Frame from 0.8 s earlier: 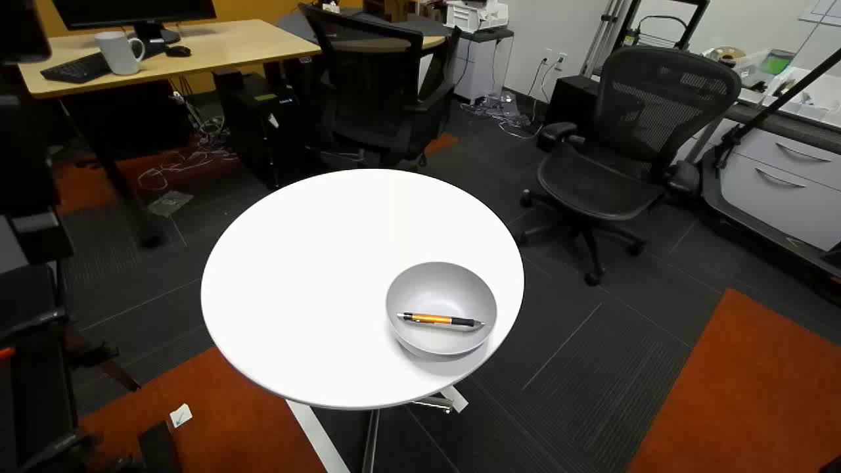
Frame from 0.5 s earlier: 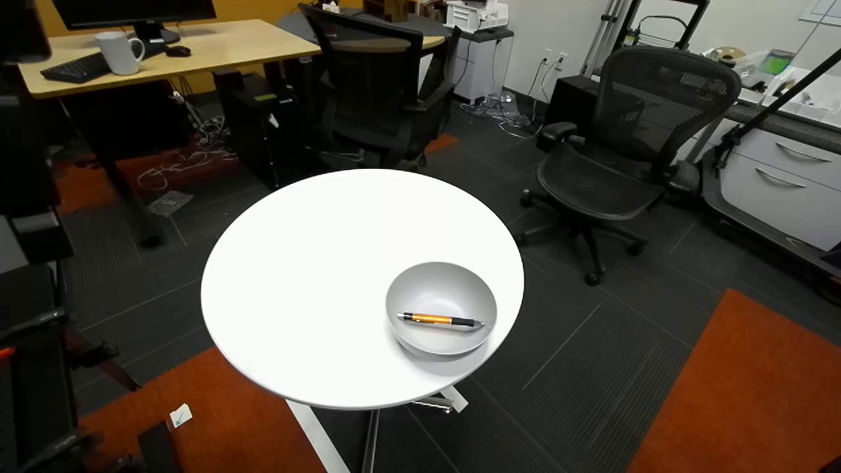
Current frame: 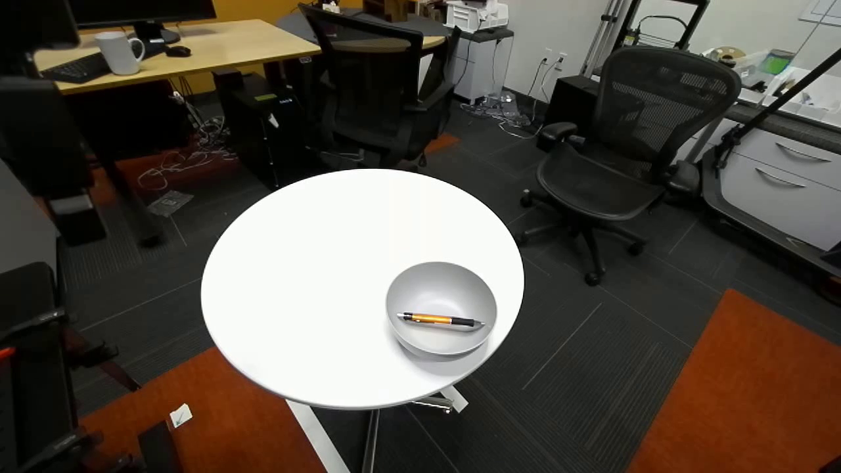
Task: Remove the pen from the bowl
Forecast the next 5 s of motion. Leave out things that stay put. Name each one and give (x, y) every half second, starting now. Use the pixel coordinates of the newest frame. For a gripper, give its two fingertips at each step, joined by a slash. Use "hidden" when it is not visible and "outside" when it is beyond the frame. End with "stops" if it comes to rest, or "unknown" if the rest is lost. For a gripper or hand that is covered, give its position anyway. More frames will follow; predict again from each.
orange and black pen: (440, 321) (440, 321) (440, 321) (440, 321) (440, 321) (440, 321) (440, 321) (440, 321) (439, 316) (443, 304) (439, 250)
gripper: (100, 234)/(73, 192) (257, 196)/(232, 160) (389, 227)/(364, 185) (426, 275)/(408, 228) (434, 298)/(424, 253) (451, 306)/(442, 262) (450, 327)/(444, 282) (450, 336)/(445, 297) (454, 325)/(451, 310) (460, 311)/(459, 304) (457, 254)/(455, 248)

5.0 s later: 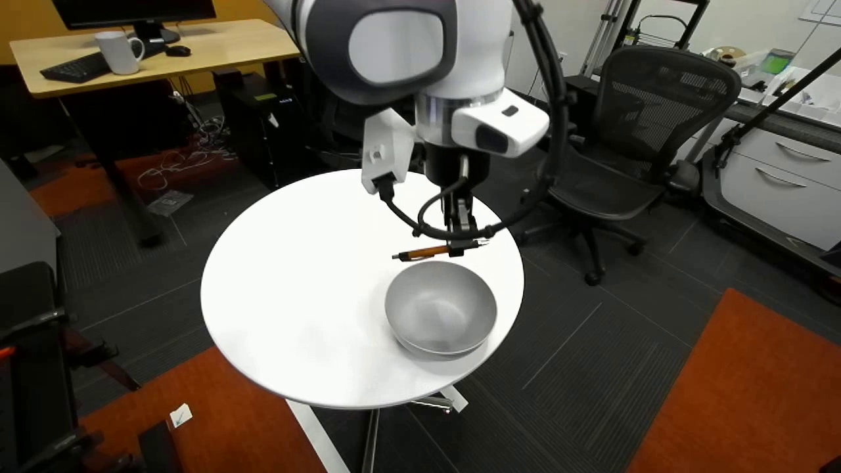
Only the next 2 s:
orange and black pen: (439, 250) (415, 196) (416, 204) (424, 226) (431, 249)
gripper: (457, 254)/(455, 248) (429, 190)/(427, 185) (433, 200)/(431, 196) (441, 231)/(438, 227) (448, 239)/(444, 233)

